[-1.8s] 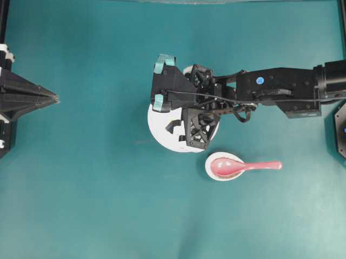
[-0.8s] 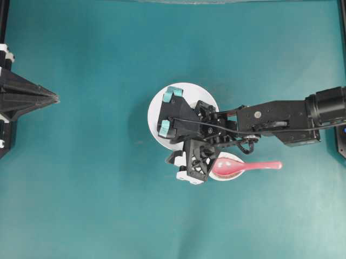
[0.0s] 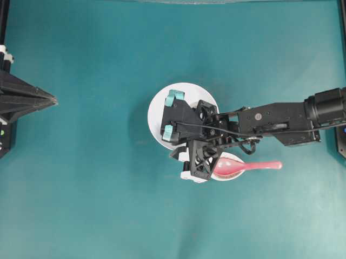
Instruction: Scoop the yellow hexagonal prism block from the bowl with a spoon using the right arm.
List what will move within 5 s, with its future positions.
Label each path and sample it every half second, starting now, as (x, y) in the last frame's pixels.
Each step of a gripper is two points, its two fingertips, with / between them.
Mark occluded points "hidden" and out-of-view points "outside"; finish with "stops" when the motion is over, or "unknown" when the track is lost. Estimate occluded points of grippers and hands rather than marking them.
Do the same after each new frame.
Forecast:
white bowl: (183, 117) (183, 117) (177, 116) (173, 118) (171, 121) (172, 121) stops
robot's right gripper: (172, 162)/(175, 137) (173, 158)/(175, 142) (168, 156)/(169, 140) (163, 158)/(165, 143) (165, 163)/(167, 148) (169, 164)/(170, 149) (174, 164)/(175, 149) (174, 164)/(175, 150) (174, 173)/(176, 144) (174, 172)/(173, 140) (202, 170)/(198, 136)

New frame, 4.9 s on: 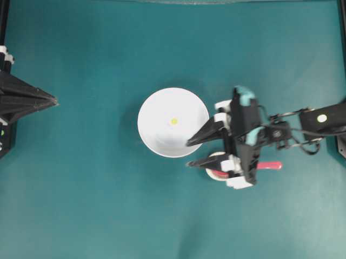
pink spoon: (243, 166) (243, 166) (243, 166) (243, 166) (243, 166) (243, 166) (243, 166) (243, 166) (241, 159) (234, 143) (218, 126)
robot's right gripper: (193, 171)/(190, 137) (218, 165)/(214, 133) (239, 164)/(236, 133) (253, 172)/(249, 142) (257, 180)/(255, 150) (257, 177)/(256, 147) (258, 178)/(257, 151) (258, 175)/(257, 153) (258, 169)/(257, 150) (250, 153)/(250, 134) (233, 132)/(235, 114)

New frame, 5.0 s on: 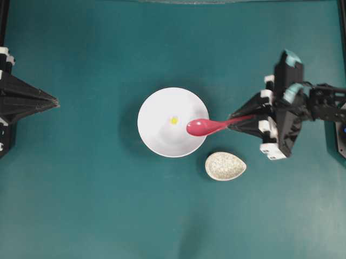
yellow hexagonal block: (174, 121) (174, 121) (174, 121) (174, 121) (174, 121) (174, 121) (174, 121) (168, 118) (160, 114) (168, 124) (169, 124)
pink spoon: (217, 125) (202, 125) (192, 126) (194, 124) (199, 122) (200, 122) (200, 123) (189, 121) (178, 116) (176, 113) (191, 117)
robot's right gripper: (232, 132)/(234, 113) (215, 129)/(218, 112) (205, 131)/(208, 114) (208, 131)/(211, 114) (214, 127)/(217, 111) (213, 121)/(217, 104) (208, 127)/(212, 110) (198, 125)/(203, 109) (185, 118)/(189, 106) (189, 119)/(193, 107) (208, 120)/(211, 106)

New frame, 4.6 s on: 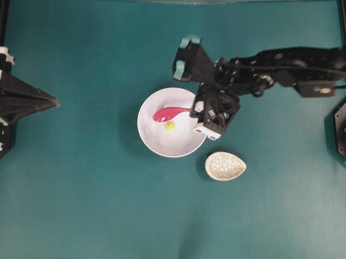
pink spoon: (176, 113) (195, 119) (222, 152) (229, 157) (234, 162) (234, 165) (238, 165) stops
robot's right gripper: (191, 119)/(194, 106) (217, 127)/(218, 113) (243, 159)/(244, 145) (254, 171)/(257, 159) (253, 174)/(257, 160) (257, 178)/(261, 156) (250, 167)/(249, 142) (248, 177)/(243, 152) (257, 166)/(252, 142) (254, 171)/(251, 147) (255, 174)/(253, 149)

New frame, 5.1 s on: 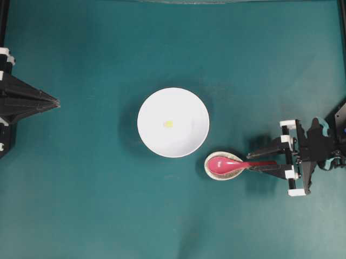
yellow hexagonal block: (169, 124) (169, 124) (169, 124) (169, 124) (169, 124) (169, 124) (169, 124) (169, 124) (169, 124) (164, 124) (155, 121)
pink spoon: (240, 165) (240, 165) (240, 165) (239, 165) (237, 162) (231, 149) (218, 139) (206, 129) (196, 122) (190, 122) (178, 121)
robot's right gripper: (255, 174)/(253, 149) (253, 174)/(251, 150) (253, 176)/(251, 151) (253, 173)/(251, 154) (252, 174)/(250, 155) (246, 154)/(245, 134) (227, 128)/(228, 108) (207, 125)/(208, 107) (206, 127)/(208, 110) (201, 128)/(203, 110) (188, 127)/(190, 110)

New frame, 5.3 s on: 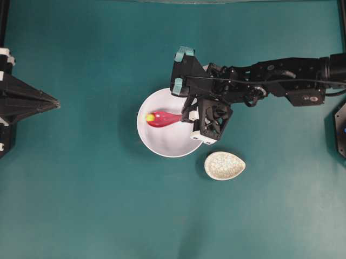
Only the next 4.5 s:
yellow hexagonal block: (150, 118) (156, 120) (157, 117) (164, 107) (167, 102) stops
pink spoon: (171, 119) (171, 120) (172, 117) (181, 106) (185, 101) stops
robot's right gripper: (182, 124)/(185, 106) (183, 126)/(186, 109) (184, 123)/(187, 105) (197, 112)/(199, 92) (203, 108)/(204, 87) stops

